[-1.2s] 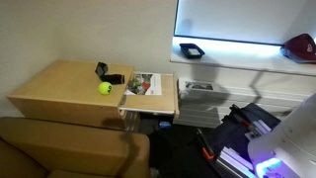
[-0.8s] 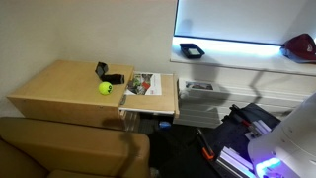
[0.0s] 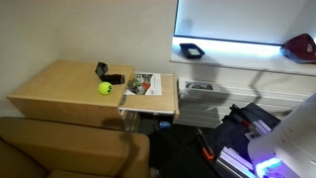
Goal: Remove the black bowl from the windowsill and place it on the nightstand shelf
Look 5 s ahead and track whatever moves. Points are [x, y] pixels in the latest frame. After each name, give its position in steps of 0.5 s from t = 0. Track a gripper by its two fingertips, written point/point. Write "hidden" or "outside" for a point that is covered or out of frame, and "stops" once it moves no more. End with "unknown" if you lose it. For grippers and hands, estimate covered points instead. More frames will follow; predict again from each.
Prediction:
gripper: outside outside [246, 5]/outside [235, 17]/[218, 13] [222, 36]/[208, 32] [219, 41]/[206, 36] [203, 48]/[192, 43] [207, 53]/[198, 47] [205, 57]/[196, 52] [207, 60]/[198, 55] [205, 59]/[200, 55]

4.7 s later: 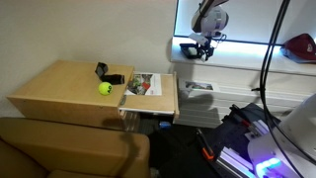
black rectangular bowl: [192, 51] [192, 51] [194, 51] [199, 52] [208, 58] [211, 60] [196, 60] [185, 69] [176, 76] [168, 83] [161, 87]
gripper: [207, 60]/[198, 55] [204, 58]/[201, 56] [204, 53]/[203, 53] [212, 49]/[212, 48] [222, 53]/[221, 52] [232, 53]/[230, 53] [213, 48]/[212, 48] [200, 63]/[199, 63] [191, 67]/[190, 67] [183, 73]/[182, 73] [180, 82]/[179, 82]

